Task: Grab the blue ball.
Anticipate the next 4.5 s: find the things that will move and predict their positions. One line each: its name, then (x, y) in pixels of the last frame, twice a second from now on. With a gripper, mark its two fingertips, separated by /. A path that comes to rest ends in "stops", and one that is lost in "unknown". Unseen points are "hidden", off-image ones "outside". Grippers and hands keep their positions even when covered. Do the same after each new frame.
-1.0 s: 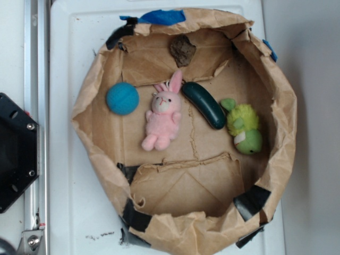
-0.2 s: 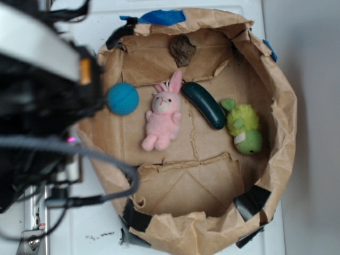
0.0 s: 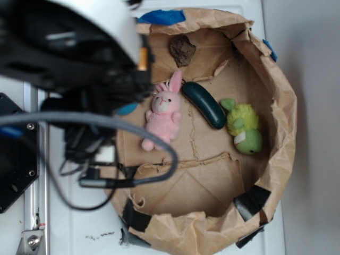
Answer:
robot's right gripper: (111, 64)/(109, 137) (177, 82)/(159, 136) (165, 81)/(150, 128) (153, 75)/(140, 122) (142, 73)/(130, 121) (142, 80)/(128, 126) (139, 84)/(127, 127) (139, 89)/(130, 122) (138, 94)/(133, 114) (136, 94)/(132, 111)

